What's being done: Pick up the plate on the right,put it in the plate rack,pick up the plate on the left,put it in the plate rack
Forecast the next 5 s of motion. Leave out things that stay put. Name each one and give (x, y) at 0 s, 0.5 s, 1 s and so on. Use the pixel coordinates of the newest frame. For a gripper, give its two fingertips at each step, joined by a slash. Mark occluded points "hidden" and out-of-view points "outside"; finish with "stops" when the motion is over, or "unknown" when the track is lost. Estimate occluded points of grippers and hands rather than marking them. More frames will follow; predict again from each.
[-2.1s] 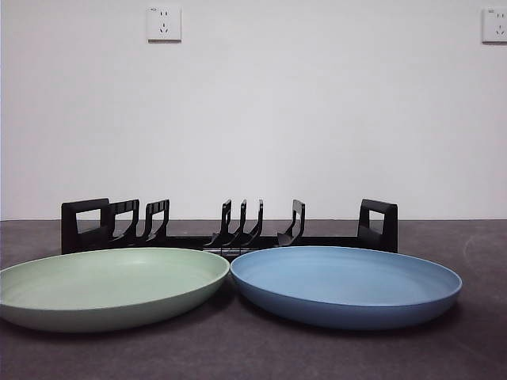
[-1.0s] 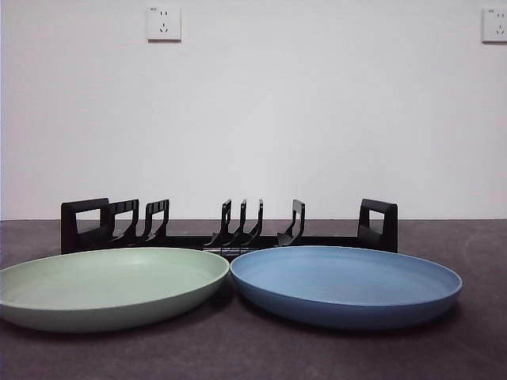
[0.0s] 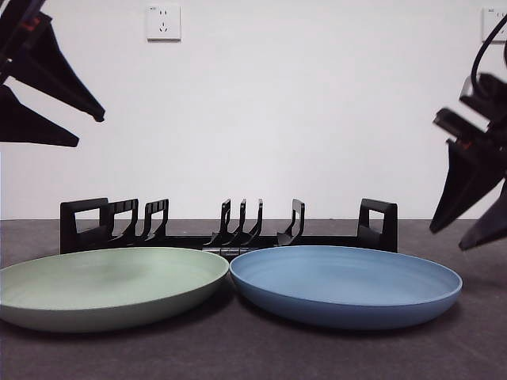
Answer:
blue plate: (346, 287) (350, 285) (351, 187) (330, 136) (322, 142) (281, 125) (215, 87) (147, 90) (143, 134) (139, 176) (144, 178)
left gripper: (101, 118)/(77, 142) (119, 110)/(93, 134) (191, 58)/(175, 79) (236, 85)/(230, 111) (245, 131)/(243, 162) (241, 116)/(238, 137) (227, 59)/(223, 69) (155, 40)/(150, 46) (147, 82)/(140, 86) (138, 130)/(130, 136) (132, 21)/(110, 48)
right gripper: (433, 230)/(462, 247) (430, 286)/(448, 290) (430, 185)/(443, 188) (410, 128)/(426, 134) (404, 123)/(422, 131) (401, 86)/(424, 97) (396, 23)/(424, 41) (395, 10)/(425, 29) (395, 10)/(425, 29) (393, 16)/(422, 35) (281, 117)/(311, 142)

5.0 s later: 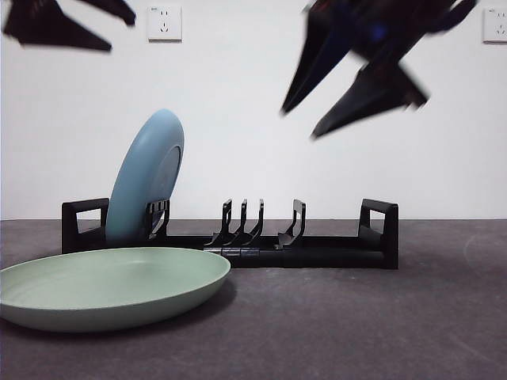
green plate: (109, 288) (109, 288) (116, 285) (167, 238) (269, 129) (275, 137) (298, 143) (334, 101) (277, 67) (282, 118) (276, 176)
left gripper: (132, 21)/(110, 48) outside outside outside (209, 63)/(203, 88) (268, 143)/(264, 189) (296, 142)/(292, 160) (362, 65)/(354, 73) (284, 11)/(276, 15) (290, 68)/(280, 71) (290, 129)/(280, 132)
right gripper: (284, 111)/(314, 136) (222, 258)/(255, 276) (223, 273)/(241, 280) (273, 227)/(285, 228) (350, 131)/(360, 133) (357, 135)/(371, 137) (375, 111)/(390, 121) outside outside outside (449, 0)/(481, 6)

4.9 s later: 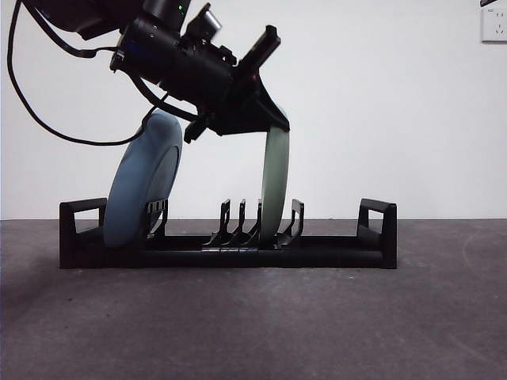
green plate: (275, 176) (285, 179) (292, 183) stops
left gripper: (288, 127)/(279, 130) (304, 143)/(291, 147) (310, 122)/(276, 145) outside outside outside outside outside outside outside outside
right gripper: (449, 0)/(482, 5) (446, 1)/(479, 14) (448, 8)/(481, 23) (463, 30)/(482, 40) outside outside outside outside outside outside outside

